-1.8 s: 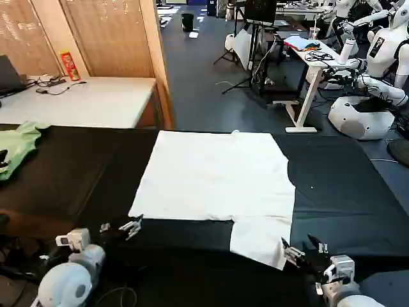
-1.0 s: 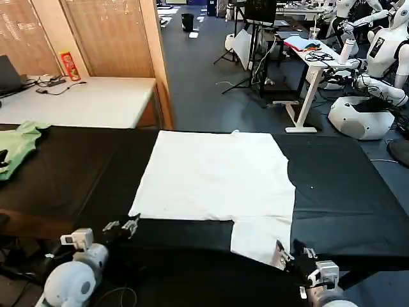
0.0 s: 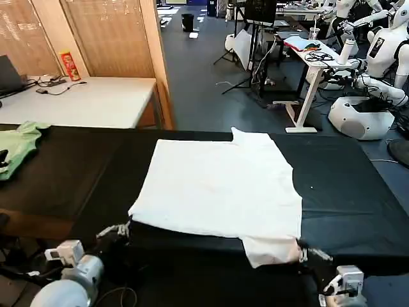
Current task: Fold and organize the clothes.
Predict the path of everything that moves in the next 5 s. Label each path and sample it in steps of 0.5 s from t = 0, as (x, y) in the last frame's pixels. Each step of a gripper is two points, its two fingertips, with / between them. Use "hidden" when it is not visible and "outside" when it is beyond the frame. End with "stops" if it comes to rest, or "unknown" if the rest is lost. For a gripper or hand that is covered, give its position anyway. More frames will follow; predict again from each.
white T-shirt: (224, 193) (222, 185) (220, 177) (219, 171) (219, 171) (217, 172) (218, 191) (217, 199) stops
robot's left gripper: (134, 213)/(134, 213) (137, 186)/(137, 186) (134, 175)/(154, 174) (132, 179)/(151, 178) (139, 192)/(150, 192) (141, 197)/(141, 197) (131, 222)/(135, 222) (111, 237)/(134, 238) (111, 185)/(135, 186) (127, 146)/(145, 146) (139, 157)/(155, 156)
robot's right gripper: (297, 222)/(298, 222) (294, 183)/(295, 183) (272, 176)/(291, 174) (278, 191)/(299, 187) (281, 203)/(297, 200) (291, 206)/(293, 205) (301, 229)/(303, 229) (291, 244)/(315, 239) (296, 164)/(320, 160) (272, 141)/(290, 139) (258, 152)/(275, 149)

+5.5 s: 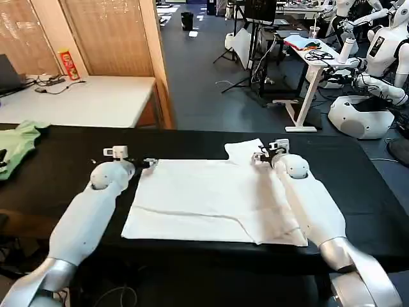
white T-shirt: (217, 200) (218, 199) (217, 195) (216, 202) (216, 208) stops
robot's left gripper: (151, 158)/(155, 158) (153, 159)/(155, 159) (145, 150)/(147, 150) (136, 171)/(138, 171) (135, 189)/(137, 190) (123, 200)/(144, 206) (128, 180)/(148, 182) (137, 187)/(154, 185) (144, 184)/(145, 184) (135, 180)/(154, 179) (126, 179)/(145, 178)
robot's right gripper: (262, 152)/(266, 151) (263, 151)/(265, 151) (277, 139)/(278, 139) (288, 173)/(289, 173) (285, 190)/(286, 189) (276, 196)/(295, 188) (277, 177)/(297, 174) (272, 177)/(291, 176) (274, 179)/(280, 179) (272, 177)/(291, 176) (282, 176)/(302, 174)

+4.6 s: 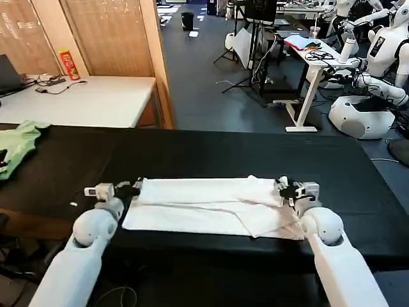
white T-shirt: (215, 207) (215, 207) (215, 207) (215, 207) (214, 207) (198, 206) (176, 203) (178, 202) (188, 203) (197, 204) (197, 204)
robot's left gripper: (134, 177)/(153, 177) (125, 182)/(145, 180) (127, 200)/(147, 198) (130, 202)/(149, 199) (138, 203)/(147, 203) (140, 201)/(140, 201) (94, 187)/(94, 187) (157, 184)/(157, 184) (217, 188)/(217, 188) (216, 187)/(237, 191) (205, 171)/(227, 176)
robot's right gripper: (273, 177)/(292, 175) (283, 176)/(304, 174) (282, 176)/(305, 174) (280, 176)/(302, 173) (279, 176)/(302, 173) (278, 175)/(301, 172) (277, 177)/(300, 174) (284, 184)/(307, 182) (284, 193)/(307, 192) (279, 193)/(302, 190) (255, 192)/(276, 187)

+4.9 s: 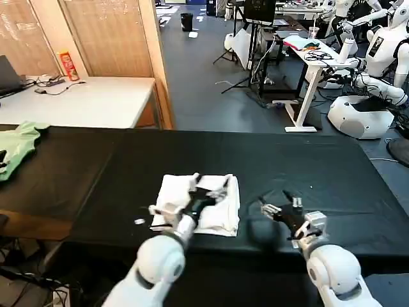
white T-shirt: (197, 204) (197, 204) (197, 204) (197, 204) (195, 203) (145, 192) (110, 185) (137, 193) (164, 200) (173, 201) (182, 200)
robot's left gripper: (220, 176)/(242, 180) (159, 176)/(182, 179) (152, 186)/(171, 185) (158, 195)/(171, 190) (166, 192)/(166, 192) (140, 186)/(140, 186) (93, 156)/(93, 156) (156, 176)/(179, 182) (180, 175)/(202, 181) (162, 178)/(185, 183) (146, 180)/(169, 184)
robot's right gripper: (264, 193)/(285, 188) (230, 189)/(249, 182) (249, 183)/(270, 177) (252, 180)/(274, 174) (252, 179)/(275, 173) (255, 179)/(277, 174) (251, 179)/(273, 174) (252, 187)/(273, 183) (226, 198)/(246, 194) (201, 200)/(214, 197) (216, 194)/(218, 194)

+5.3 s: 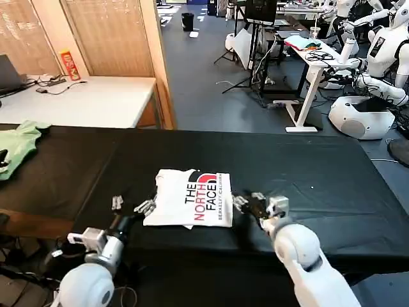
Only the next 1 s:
robot's left gripper: (137, 185)/(160, 187) (130, 195)/(154, 196) (119, 223)/(145, 223)
robot's right gripper: (222, 192)/(240, 188) (258, 189)/(281, 183) (285, 218)/(313, 216)

